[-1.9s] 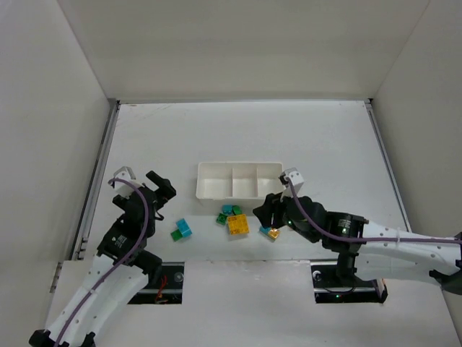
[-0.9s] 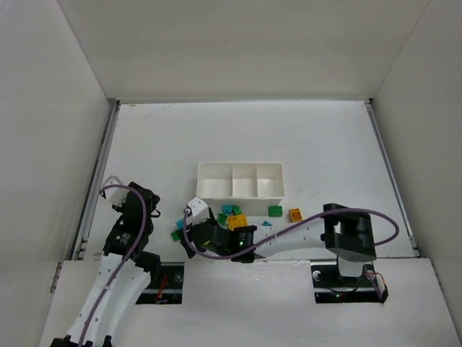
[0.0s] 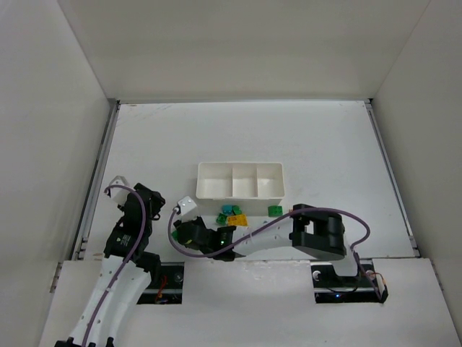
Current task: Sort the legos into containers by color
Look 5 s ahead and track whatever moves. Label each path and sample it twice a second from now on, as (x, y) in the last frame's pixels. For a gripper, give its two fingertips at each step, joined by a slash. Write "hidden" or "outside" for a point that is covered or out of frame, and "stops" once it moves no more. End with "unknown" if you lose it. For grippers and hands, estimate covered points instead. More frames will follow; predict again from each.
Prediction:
teal rounded lego brick: hidden (218, 190) (227, 190) (234, 187) (250, 179) (266, 176) (269, 189) stops
green flat rectangular lego: (178, 234) (209, 199) (219, 198) (223, 195) (224, 191) (224, 189) (224, 190) (238, 186) (247, 186) (250, 189) (250, 189)
robot's left gripper: (149, 201)/(157, 193) (171, 192)/(182, 185) (208, 195)/(216, 192) (217, 191)/(220, 190) (219, 188)/(222, 187) (215, 186)/(218, 185) (216, 187)/(219, 186) (233, 181)/(237, 180) (237, 177)/(246, 176) (228, 172)/(240, 171) (211, 183)/(223, 182)
robot's right gripper: (182, 230)/(189, 225) (217, 196)/(225, 194) (227, 194)/(234, 192) (231, 193)/(238, 192) (249, 183)/(255, 182) (267, 175)/(274, 176) (270, 177)/(284, 179) (272, 189)/(277, 189) (265, 205)/(276, 203) (287, 203)/(302, 207) (292, 213)/(305, 217)

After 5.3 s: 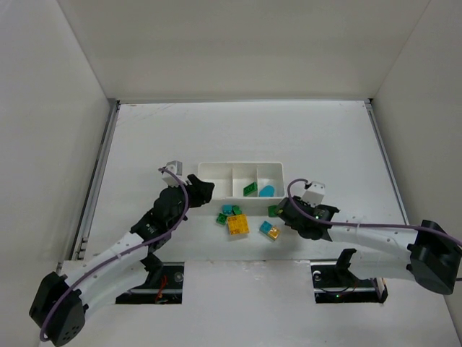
orange-yellow rounded lego brick: hidden hidden (219, 172) (215, 181) (214, 186) stops
robot's left gripper: (201, 185)/(212, 183) (180, 184)/(190, 180) (168, 189)/(177, 183) (169, 191)/(178, 184) (169, 191)/(178, 185) (173, 191)/(182, 186) (180, 198)/(190, 194) (189, 197)/(200, 194) (188, 197)/(198, 194) (189, 198)/(200, 195) (207, 210)/(220, 207)
robot's right gripper: (292, 217)/(301, 220) (297, 212)/(306, 215) (242, 187)/(250, 187) (210, 174)/(221, 173) (223, 189)/(236, 186) (227, 230)/(250, 222) (226, 229)/(244, 223) (228, 216)/(250, 211) (224, 229)/(244, 221) (226, 228)/(242, 222) (230, 220)/(246, 215)

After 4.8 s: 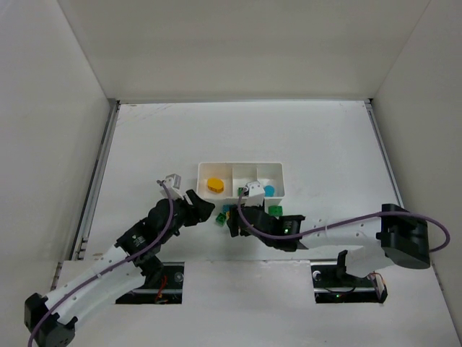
yellow long lego brick: hidden (241, 218) (241, 218) (241, 217) (240, 215) (239, 213) (239, 209) stops
yellow lego brick with black stripes: (232, 220) (232, 218) hidden hidden hidden (231, 214) (230, 212) stops
robot's left gripper: (200, 207)/(213, 204) (217, 213)/(229, 208) (226, 216)/(235, 210) (228, 219)/(236, 212) (229, 219)/(237, 212) (229, 217)/(236, 211) (227, 213)/(232, 206) (223, 212)/(228, 205) (224, 214)/(229, 207) (222, 209)/(225, 202) (225, 209)/(227, 204)
robot's right gripper: (228, 222)/(245, 216) (228, 220)/(243, 215) (226, 219)/(241, 214) (227, 220)/(242, 214) (226, 220)/(241, 213) (226, 218)/(242, 211) (227, 215)/(247, 206) (237, 220)/(252, 212) (236, 222)/(249, 215) (243, 217)/(256, 211) (247, 212)/(255, 212)

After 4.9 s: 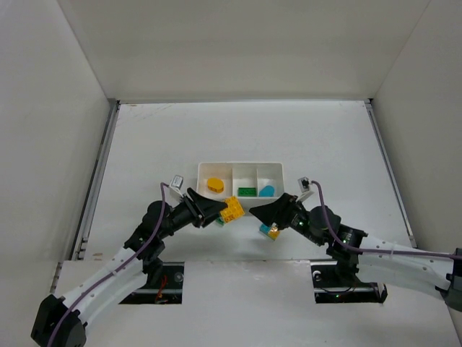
yellow long lego brick: (237, 207) (240, 210) (240, 210) (246, 198) (236, 177) (219, 179) (215, 192) hidden hidden hidden hidden
yellow lego brick with black stripes: (227, 212) (231, 215) (231, 215) (229, 215) (209, 195) (204, 190) (210, 192) (225, 196) (226, 195) (227, 195) (225, 199)
teal oblong lego brick: hidden hidden hidden (235, 212) (215, 189) (209, 184) (216, 186) (232, 191) (233, 190) (234, 190) (233, 194)
robot's left gripper: (224, 209)/(226, 204) (229, 212)/(231, 207) (228, 212)/(230, 207) (227, 213)/(229, 208) (205, 192)/(207, 187) (199, 188)/(201, 182) (205, 187)/(206, 181) (224, 191)/(224, 187) (225, 191)/(225, 186) (226, 190)/(226, 186) (225, 190)/(228, 184)
robot's right gripper: (250, 209)/(258, 210) (242, 214)/(246, 215) (242, 215)/(244, 216) (250, 203)/(251, 205) (238, 180)/(242, 181) (220, 180)/(229, 181) (236, 182)/(246, 183) (236, 181)/(244, 182) (233, 185)/(238, 186) (233, 186)/(236, 187) (234, 189)/(237, 189)

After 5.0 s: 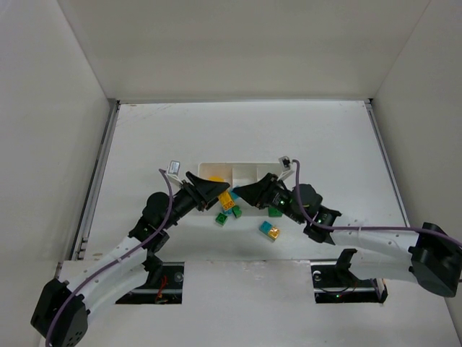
yellow lego brick with black stripes: (225, 200) (229, 200) (231, 199) (231, 198) (229, 199) (228, 196) (222, 192) (221, 192) (224, 192) (225, 193) (220, 186)
teal oblong lego brick: (233, 194) (237, 196) (241, 194) (243, 192) (242, 193) (241, 191) (249, 187) (269, 177) (275, 179) (269, 180) (269, 181)
robot's left gripper: (225, 190)/(228, 184) (223, 190)/(230, 184) (218, 190)/(228, 185) (222, 198)/(234, 194) (225, 197)/(232, 194) (224, 193)/(230, 190) (215, 187)/(221, 185) (216, 189)/(222, 187) (219, 189)/(225, 187) (220, 189)/(226, 187) (213, 180)/(221, 178)
robot's right gripper: (234, 189)/(237, 189) (238, 190)/(241, 190) (241, 194)/(245, 194) (239, 189)/(244, 188) (236, 192)/(242, 191) (237, 188)/(243, 187) (245, 186)/(250, 185) (269, 170)/(274, 170) (275, 173)/(281, 173) (270, 170)/(287, 172) (288, 173)/(292, 174)

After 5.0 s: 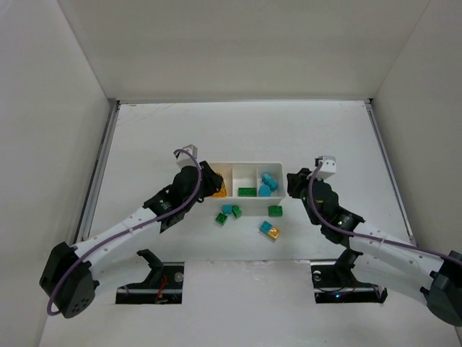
small green lego piece: (237, 211) (237, 211) (237, 211) (237, 211) hidden (240, 208) (247, 183) (245, 191) (250, 190) stops
robot's left gripper: (213, 180)/(221, 178) (207, 173)/(215, 171) (207, 169)/(218, 167) (200, 193)/(211, 192) (204, 214)/(217, 214) (207, 220)/(222, 221) (210, 219)/(226, 221) (214, 218)/(227, 220) (218, 220)/(226, 222) (233, 198)/(242, 200) (237, 183)/(249, 185)
robot's right gripper: (288, 174)/(291, 174) (277, 178)/(286, 178) (242, 214)/(253, 208) (231, 223)/(245, 216) (233, 212)/(238, 211) (237, 211)/(243, 209) (246, 183)/(252, 182) (242, 181)/(255, 178) (250, 193)/(263, 190) (260, 201)/(266, 199) (264, 208)/(272, 205)

